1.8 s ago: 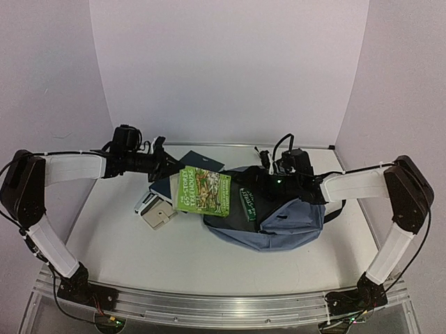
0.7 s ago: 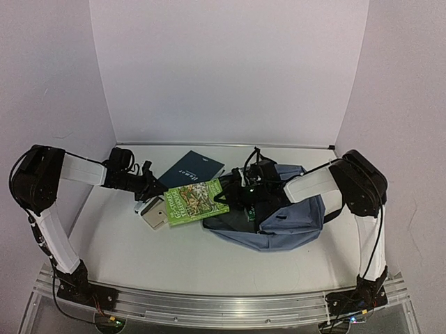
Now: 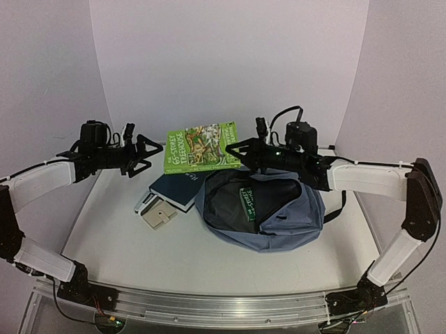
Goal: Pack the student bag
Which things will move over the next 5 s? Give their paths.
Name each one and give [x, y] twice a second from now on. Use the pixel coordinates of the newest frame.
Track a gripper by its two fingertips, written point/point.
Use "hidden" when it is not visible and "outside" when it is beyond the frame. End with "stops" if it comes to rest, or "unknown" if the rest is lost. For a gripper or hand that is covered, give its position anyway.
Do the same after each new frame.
light green Treehouse book: [202, 148] [206, 128] [210, 126] [210, 136] [204, 139] [202, 141] [196, 155] [195, 168] [203, 176] [226, 187] [247, 194]
blue-grey backpack: [261, 207] [261, 207] [261, 207] [261, 207] [261, 207] [261, 207] [261, 207] [261, 207] [262, 207] [266, 198] [266, 198]
robot's left gripper: [151, 163]/[162, 148] [169, 150]/[174, 133] [160, 127]/[160, 113] [166, 137]/[169, 122] [176, 144]/[180, 129] [180, 137]/[180, 134] [173, 154]/[175, 150] [172, 165]/[174, 161] [183, 174]/[185, 170] [207, 183]/[209, 179] [236, 189]/[239, 187]
robot's right gripper: [225, 158]/[226, 160] [232, 142]/[232, 145] [237, 138]/[237, 141] [237, 147]/[238, 149] [230, 150]/[231, 152] [230, 149]/[231, 151] [260, 152]/[282, 161] [279, 189]/[297, 196] [280, 186]/[280, 186] [279, 163]/[279, 163] [269, 164]/[269, 164]

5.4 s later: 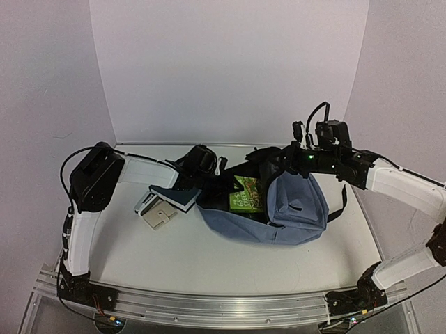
light green Treehouse book: [254, 196] [252, 197] [260, 196] [267, 196] [265, 196] [265, 196] [265, 196] [265, 196] hidden [266, 196] [269, 193]
blue-grey backpack: [266, 198] [265, 198] [264, 198] [264, 198] [262, 203] [261, 206] [261, 207] [261, 207] [263, 207] stops
white stapler: [146, 202] [146, 202] [146, 202] [146, 202] [146, 202] [146, 202] [146, 202] [146, 202] [146, 203] [146, 206] [146, 212]
robot's left gripper: [235, 193]/[243, 189] [220, 199]/[235, 194] [232, 204]/[242, 201] [240, 199]/[251, 196] [196, 158]/[214, 150] [155, 178]/[171, 166] [148, 178]/[163, 167] [147, 182]/[164, 174] [152, 184]/[168, 176] [155, 195]/[169, 187] [155, 189]/[170, 181]
robot's right gripper: [265, 165]/[265, 165] [265, 164]/[265, 164] [265, 164]/[265, 164] [268, 163]/[268, 163] [288, 189]/[288, 189] [287, 180]/[299, 191] [283, 153]/[298, 167] [199, 186]/[217, 192] [166, 212]/[179, 217] [181, 211]/[191, 216] [189, 206]/[197, 210]

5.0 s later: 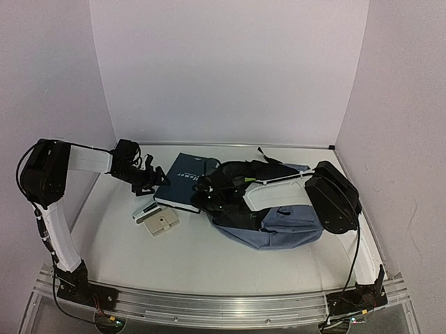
dark teal Humor book: [187, 182] [183, 181] [171, 173] [158, 200] [161, 201] [166, 200] [169, 199] [167, 196] [161, 188] [177, 167] [191, 164]
robot's left gripper: [155, 191]/[170, 183] [157, 190]/[171, 182] [146, 178]/[160, 168] [130, 215]/[146, 202] [128, 215]/[145, 199] [135, 221]/[147, 207] [140, 221]/[147, 208] [139, 212]/[143, 204] [130, 202]/[135, 195] [133, 173]/[136, 168] [138, 168]/[137, 163]
robot's right gripper: [189, 206]/[197, 210] [192, 206]/[192, 206] [185, 206]/[185, 206] [179, 231]/[180, 231] [177, 231]/[183, 233] [178, 231]/[183, 233] [178, 231]/[183, 233] [178, 229]/[184, 231] [175, 198]/[189, 203] [212, 160]/[231, 168] [229, 147]/[237, 157]

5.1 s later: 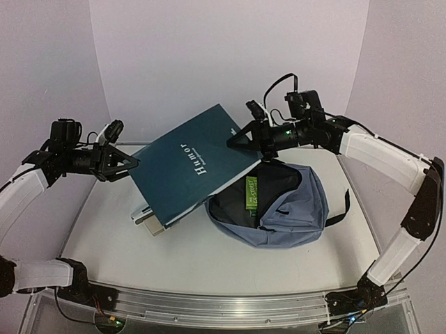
dark teal Humor book: [194, 164] [200, 147] [207, 128] [209, 124] [208, 126] [207, 129] [192, 141] [191, 161] [207, 173] [228, 182] [255, 186]
robot's left gripper: [139, 167]/[137, 163] [142, 162]/[140, 153] [153, 154]/[150, 144] [164, 145]/[162, 133] [167, 131]/[163, 123] [166, 129]/[164, 126] [155, 140]/[155, 136] [158, 159]/[159, 155] [175, 172]/[176, 168] [199, 177]/[200, 174] [229, 181]/[230, 179]
robot's right gripper: [230, 149]/[235, 158] [230, 151]/[230, 154] [242, 126]/[242, 129] [245, 125]/[245, 128] [246, 124]/[245, 128] [246, 125]/[246, 136] [269, 146]/[286, 159] [279, 178]/[295, 184] [277, 164]/[277, 164] [265, 157]/[265, 157] [255, 157]/[255, 157]

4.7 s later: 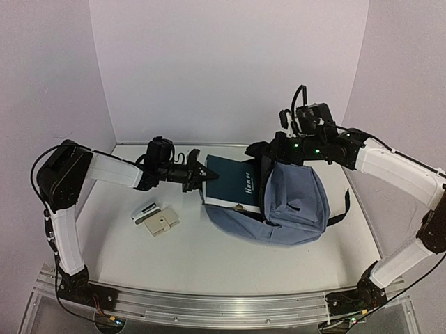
dark teal Humor book: [243, 185] [263, 186] [263, 190] [266, 194] [270, 195] [270, 195] [270, 196] [269, 196] hidden hidden hidden
robot's left gripper: [216, 179]/[217, 176] [240, 181]/[242, 177] [223, 194]/[236, 186] [236, 193]/[244, 188] [219, 185]/[236, 178] [163, 206]/[184, 199] [150, 211]/[172, 204] [154, 202]/[174, 193] [176, 202]/[196, 193] [194, 212]/[206, 206] [200, 197]/[200, 197]
robot's right gripper: [257, 158]/[257, 158] [254, 155]/[254, 155] [256, 155]/[256, 155] [257, 155]/[257, 155] [289, 173]/[289, 173] [291, 181]/[303, 190] [289, 172]/[300, 181] [242, 172]/[247, 173] [203, 185]/[226, 186] [241, 203]/[258, 202] [254, 229]/[264, 228]

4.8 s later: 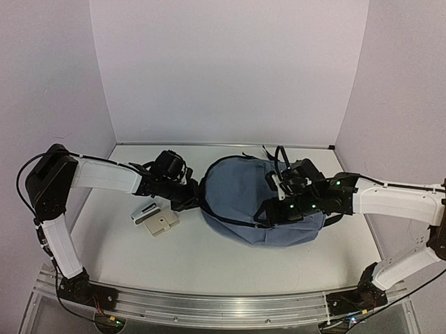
blue-grey backpack: [263, 200] [258, 198] [257, 198] [256, 198] [255, 197] [251, 196] [251, 196] [251, 196] [249, 199] stops
robot's left gripper: [204, 203]/[204, 203] [199, 194]/[199, 194] [199, 193]/[199, 193] [198, 194]/[198, 194] [198, 188]/[198, 188] [194, 177]/[196, 176] [168, 177]/[184, 168] [203, 208]/[221, 197] [203, 206]/[212, 200] [197, 210]/[213, 204] [204, 211]/[211, 208]
robot's right gripper: [252, 227]/[264, 225] [248, 229]/[257, 228] [240, 228]/[245, 226] [243, 230]/[245, 229] [240, 226]/[240, 226] [223, 220]/[231, 220] [238, 208]/[254, 206] [251, 209]/[265, 205] [241, 215]/[241, 215] [238, 213]/[238, 213] [237, 213]/[237, 213]

